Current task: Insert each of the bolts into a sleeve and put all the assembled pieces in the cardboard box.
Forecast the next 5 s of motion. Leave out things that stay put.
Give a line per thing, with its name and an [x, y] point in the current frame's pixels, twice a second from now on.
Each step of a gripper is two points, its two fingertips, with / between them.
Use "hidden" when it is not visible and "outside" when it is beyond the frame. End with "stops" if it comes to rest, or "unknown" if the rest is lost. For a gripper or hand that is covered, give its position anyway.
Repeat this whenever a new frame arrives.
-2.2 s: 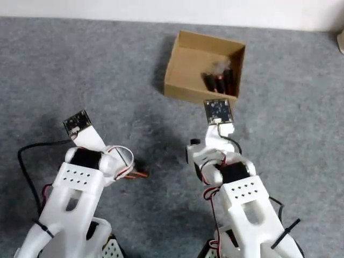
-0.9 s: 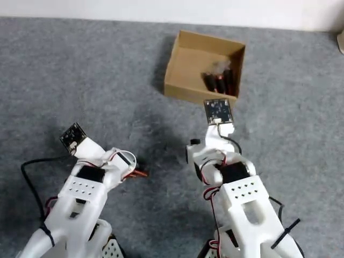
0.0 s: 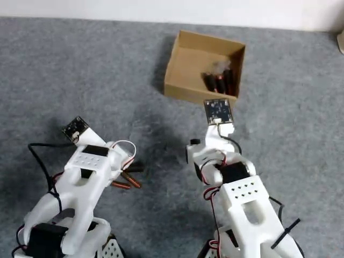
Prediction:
copper bolt: [125, 175] [125, 176] [120, 180] [112, 132] [104, 124] [130, 123] [139, 126] [149, 129] [155, 132] [157, 136] [160, 137]
copper bolt: [111, 183] [111, 183] [107, 187] [105, 187] [105, 187] [105, 187] [105, 187] [105, 187] [105, 187] [105, 187] hidden
black sleeve: [196, 146] [196, 146] [196, 146] [196, 146] [193, 147] [176, 156] [171, 157] [166, 158] [165, 157] [167, 156] [168, 159]
left gripper: [110, 172]/[119, 164] [110, 172]/[119, 165] [110, 171]/[118, 167] [107, 123]/[115, 121] [98, 118]/[111, 118] [123, 114]/[137, 114] [130, 117]/[144, 116] [138, 119]/[152, 119] [144, 123]/[157, 121] [145, 127]/[159, 125] [150, 126]/[163, 124]
right gripper: [190, 148]/[201, 146] [190, 148]/[201, 146] [190, 148]/[201, 146] [190, 148]/[201, 146] [187, 148]/[199, 145] [170, 158]/[181, 152] [166, 159]/[176, 152] [161, 159]/[171, 153] [159, 159]/[169, 152] [162, 158]/[172, 151] [162, 160]/[172, 154]

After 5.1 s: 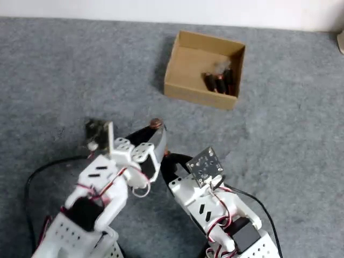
copper bolt: [161, 137] [168, 142] [175, 153] [176, 153] [176, 152] [182, 147] [200, 111] hidden hidden hidden hidden
black sleeve: [168, 160] [171, 160] [176, 156] [176, 155] [176, 154] [182, 149] [200, 112] hidden hidden hidden hidden
left gripper: [151, 126]/[164, 124] [162, 132]/[174, 132] [155, 139]/[193, 146] [142, 134]/[180, 131] [123, 125]/[138, 136] [114, 126]/[123, 135] [109, 122]/[118, 130] [108, 118]/[117, 128] [108, 118]/[117, 128] [108, 118]/[117, 128] [103, 118]/[113, 127]
right gripper: [162, 161]/[173, 154] [167, 162]/[176, 154] [170, 157]/[182, 150] [170, 154]/[182, 147] [170, 153]/[182, 147] [176, 147]/[188, 142] [193, 114]/[205, 108] [209, 83]/[219, 79] [215, 78]/[225, 76] [207, 81]/[227, 79] [196, 77]/[220, 71]

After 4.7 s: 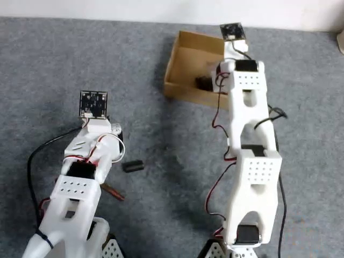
left gripper: [108, 118]/[117, 128] [99, 118]/[110, 126] [89, 119]/[99, 128] [83, 117]/[93, 125] [68, 115]/[79, 120] [49, 115]/[59, 117] [43, 116]/[54, 117] [43, 116]/[54, 117] [48, 112]/[58, 114] [62, 137]/[74, 139] [77, 162]/[91, 164]
right gripper: [202, 82]/[228, 80] [193, 74]/[215, 66] [145, 150]/[173, 112] [142, 167]/[158, 137] [136, 176]/[144, 154] [130, 174]/[134, 158] [130, 171]/[132, 161] [128, 167]/[132, 157] [152, 143]/[159, 135] [167, 149]/[174, 141] [182, 155]/[190, 148]

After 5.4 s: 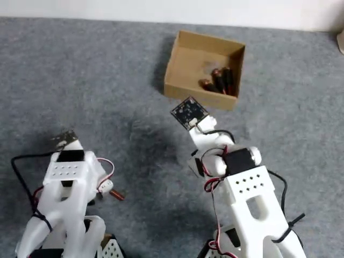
copper bolt: [105, 187] [105, 187] [105, 187] [105, 187] [104, 188] [96, 137] [120, 138] [144, 139] [169, 140] [166, 136] [166, 135]
black sleeve: [198, 156] [199, 161] hidden hidden hidden [201, 165] [196, 163] [191, 160] [186, 157] [183, 159] [181, 159]
left gripper: [89, 182]/[104, 183] [92, 180]/[111, 178] [95, 183]/[120, 177] [97, 187]/[120, 179] [99, 187]/[107, 183] [91, 133]/[99, 132] [115, 135]/[125, 133] [139, 136]/[150, 134] [162, 137]/[175, 135] [160, 132]/[172, 130] [160, 131]/[171, 128]
right gripper: [193, 160]/[203, 153] [194, 165]/[203, 158] [195, 168]/[204, 161] [195, 170]/[204, 164] [196, 171]/[205, 165] [195, 168]/[206, 161] [189, 165]/[199, 157] [183, 161]/[193, 153] [176, 158]/[187, 148] [174, 160]/[186, 150] [173, 159]/[185, 150]

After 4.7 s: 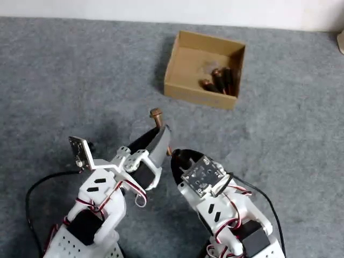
copper bolt: [162, 132] [168, 137] [167, 133] [166, 131] [168, 133] [172, 138] [173, 144] [157, 150] [142, 156] [136, 172] [133, 180]
black sleeve: [181, 159] [181, 159] [177, 163] [175, 165] [176, 165] [179, 165] [183, 163] [193, 155] [202, 146] stops
left gripper: [156, 128]/[168, 125] [163, 132]/[174, 130] [161, 128]/[172, 126] [160, 126]/[171, 124] [163, 128]/[173, 127] [168, 134]/[178, 133] [169, 140]/[179, 140] [153, 148]/[163, 148] [138, 157]/[148, 156] [131, 171]/[141, 173] [129, 178]/[138, 179]
right gripper: [173, 159]/[184, 150] [173, 160]/[185, 150] [170, 163]/[182, 154] [168, 166]/[180, 156] [169, 166]/[181, 156] [172, 166]/[183, 156] [176, 164]/[187, 154] [185, 155]/[198, 148] [194, 146]/[208, 141] stops

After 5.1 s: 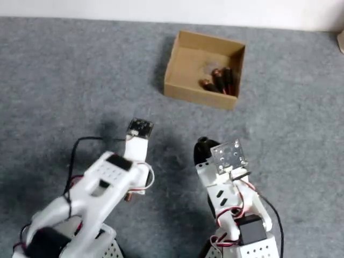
copper bolt: [133, 181] [134, 172] hidden [153, 120] [161, 122] [169, 127] [170, 132] [167, 131] [175, 145] [181, 155] [181, 158]
black sleeve: [204, 146] [204, 146] [203, 146] [200, 147] [195, 149] [189, 151] [184, 154] [182, 153] [183, 160] stops
left gripper: [128, 178]/[137, 180] [130, 169]/[139, 170] [136, 142]/[146, 142] [145, 126]/[156, 122] [155, 121]/[168, 117] [162, 124]/[176, 122] [163, 128]/[176, 126] [160, 127]/[173, 126] [169, 141]/[181, 140] [163, 142]/[197, 150] [152, 136]/[182, 137]
right gripper: [196, 145]/[209, 140] [196, 145]/[209, 140] [195, 146]/[208, 141] [192, 147]/[205, 141] [187, 149]/[200, 143] [181, 152]/[194, 144] [175, 153]/[188, 144] [173, 154]/[186, 145] [175, 158]/[189, 148] [174, 156]/[188, 147] [173, 156]/[187, 147]

